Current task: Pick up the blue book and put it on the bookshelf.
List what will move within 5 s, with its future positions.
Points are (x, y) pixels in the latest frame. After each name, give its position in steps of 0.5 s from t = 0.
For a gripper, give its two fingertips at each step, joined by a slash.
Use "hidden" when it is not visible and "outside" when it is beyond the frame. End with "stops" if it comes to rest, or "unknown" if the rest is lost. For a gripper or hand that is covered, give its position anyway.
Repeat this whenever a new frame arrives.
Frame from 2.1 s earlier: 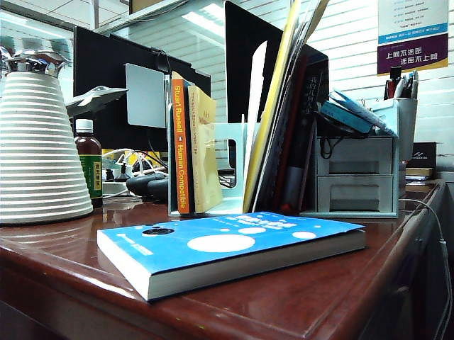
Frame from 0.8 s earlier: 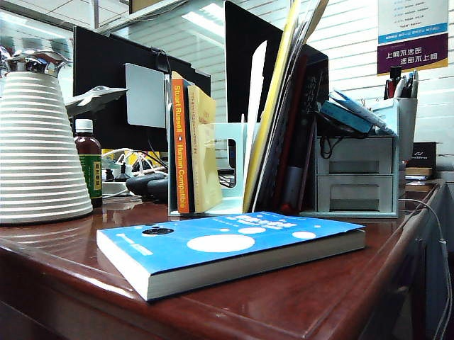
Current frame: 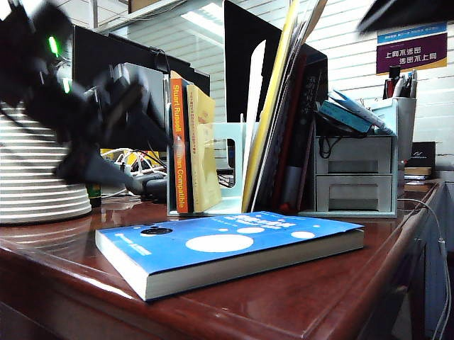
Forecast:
blue book with white circles: (226, 246) (226, 246) (226, 246) (225, 247) (223, 247) (191, 244) (179, 232) (189, 203) (196, 120) (177, 25) (170, 1)
robot's left gripper: (141, 186)/(179, 154) (144, 228)/(181, 199) (160, 228)/(193, 194) (164, 231)/(195, 196) (178, 234)/(207, 194) (194, 228)/(211, 190) (203, 214)/(208, 198) (208, 174)/(212, 159) (206, 79)/(209, 63) outside outside
robot's right gripper: (354, 36)/(354, 36) (324, 123)/(324, 123) (329, 200)/(329, 200) (344, 246)/(344, 246) (320, 257)/(320, 257) (300, 238)/(300, 238) (294, 232)/(294, 232) (301, 191)/(301, 191) (329, 85)/(329, 85) (337, 33)/(338, 33) (334, 1)/(334, 1)

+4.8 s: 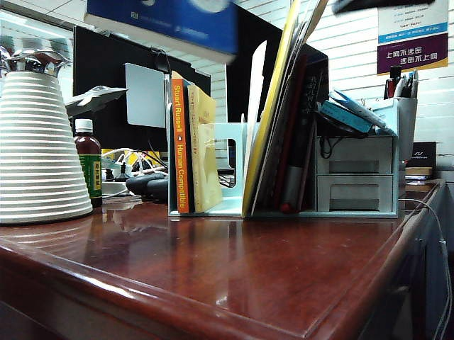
blue book with white circles: (167, 0) (175, 3) (197, 16) (206, 50) (211, 67) (217, 82) (223, 93) (226, 124) (227, 135) stops
robot's left gripper: outside outside outside (193, 17)/(203, 12) (196, 36)/(207, 32) (214, 59)/(225, 56) (221, 71)/(232, 69) (221, 69)/(238, 64) (224, 68)/(241, 63) (225, 72)/(239, 69) (230, 75)/(237, 73)
robot's right gripper: (335, 6)/(335, 6) (334, 2)/(334, 2) (333, 1)/(333, 1) outside outside outside outside outside outside outside outside

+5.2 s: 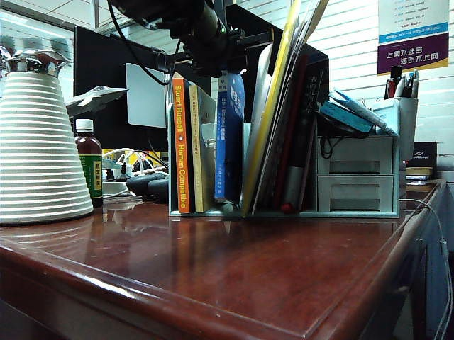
blue book with white circles: (229, 135) (230, 138) (222, 142) stops
robot's left gripper: (230, 78)/(237, 77) (223, 100)/(242, 98) (212, 97)/(221, 96) (213, 91)/(231, 89) (197, 38)/(216, 35) outside outside (14, 41)/(17, 40) (6, 94)/(8, 93) outside outside
robot's right gripper: outside outside outside outside outside outside outside (382, 75)/(382, 75) stops

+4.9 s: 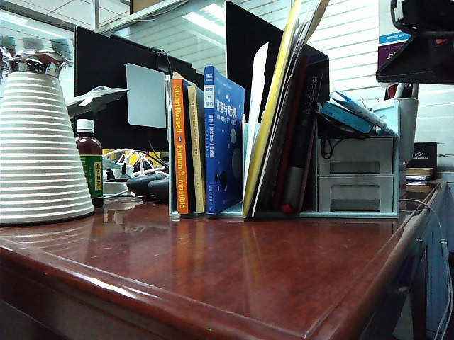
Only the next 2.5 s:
robot's right gripper: (379, 75)/(379, 75) (379, 75)/(379, 75) (379, 75)/(379, 75) (440, 62)/(440, 62) outside outside

